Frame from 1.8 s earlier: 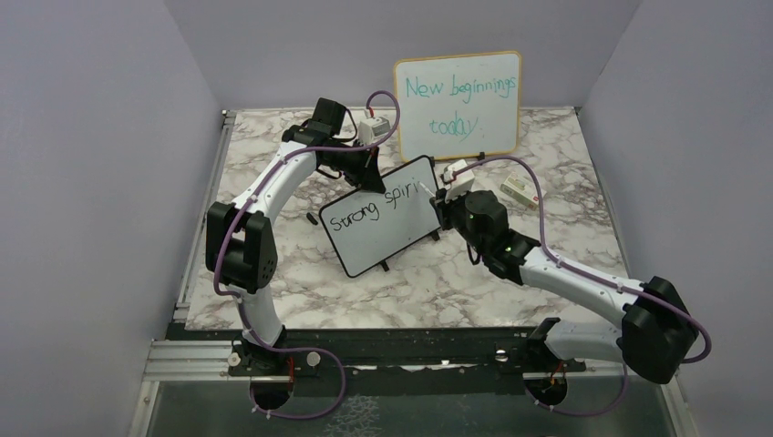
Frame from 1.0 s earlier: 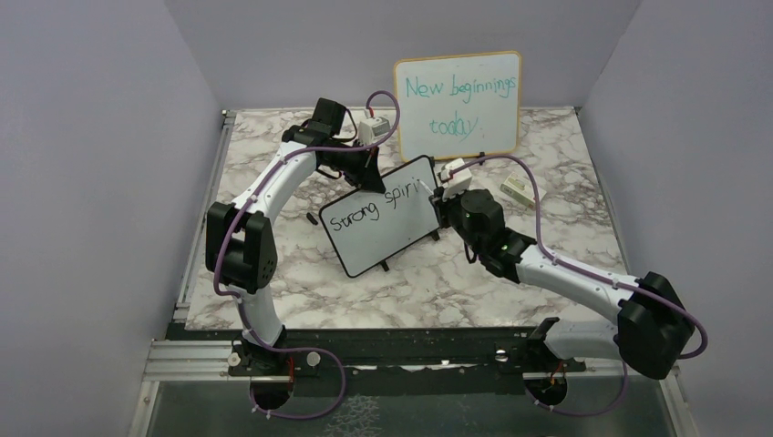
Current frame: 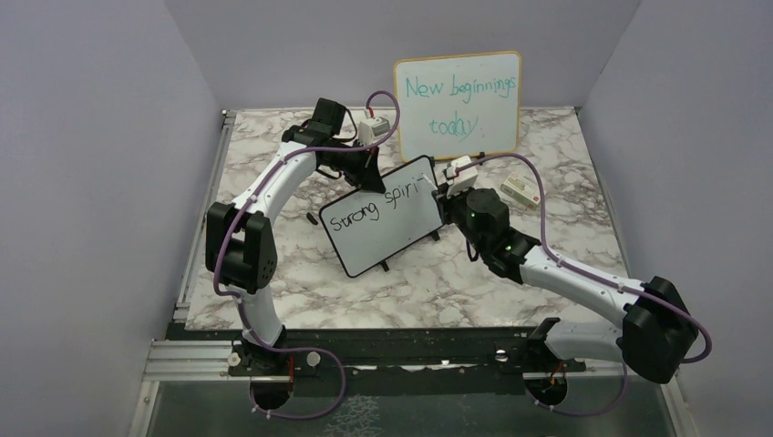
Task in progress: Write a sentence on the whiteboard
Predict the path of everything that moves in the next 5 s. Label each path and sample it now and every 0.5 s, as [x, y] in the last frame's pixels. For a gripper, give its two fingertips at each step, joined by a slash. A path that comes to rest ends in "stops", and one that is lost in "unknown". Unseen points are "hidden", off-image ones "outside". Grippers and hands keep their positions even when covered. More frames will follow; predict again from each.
white marker pen: [437, 191] [435, 190] [435, 193] [436, 198] [439, 200] [439, 201] [439, 201] [431, 210] [419, 223] [407, 237] [400, 248]
robot's right gripper: [434, 191]/[438, 189] [432, 189]/[435, 188] [432, 193]/[435, 191] [434, 199]/[437, 197] [437, 201]/[441, 200] [440, 199]/[444, 198] [438, 199]/[441, 197] [432, 203]/[435, 201] [425, 209]/[428, 207] [406, 232]/[409, 229] [396, 252]/[399, 249]

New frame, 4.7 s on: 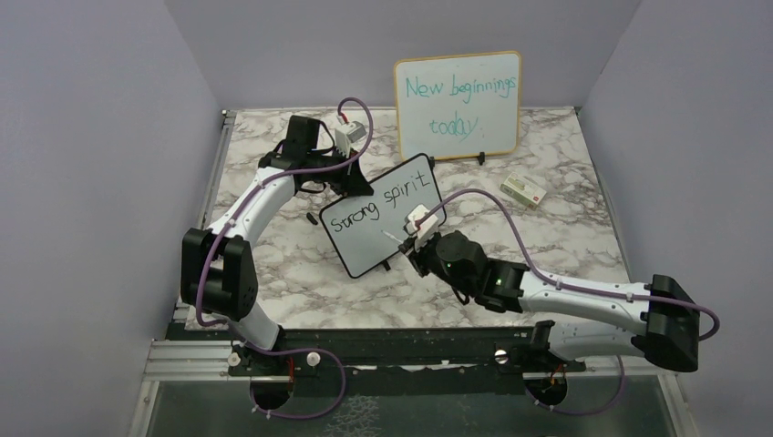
white marker pen: [402, 243] [398, 252] [394, 257] [388, 257] stops
robot's right gripper: [400, 244]/[403, 242] [394, 256]/[397, 253] [392, 258]/[394, 255] [385, 257]/[388, 254] [379, 256]/[382, 253] [380, 255]/[382, 252] [383, 259]/[386, 256] stops

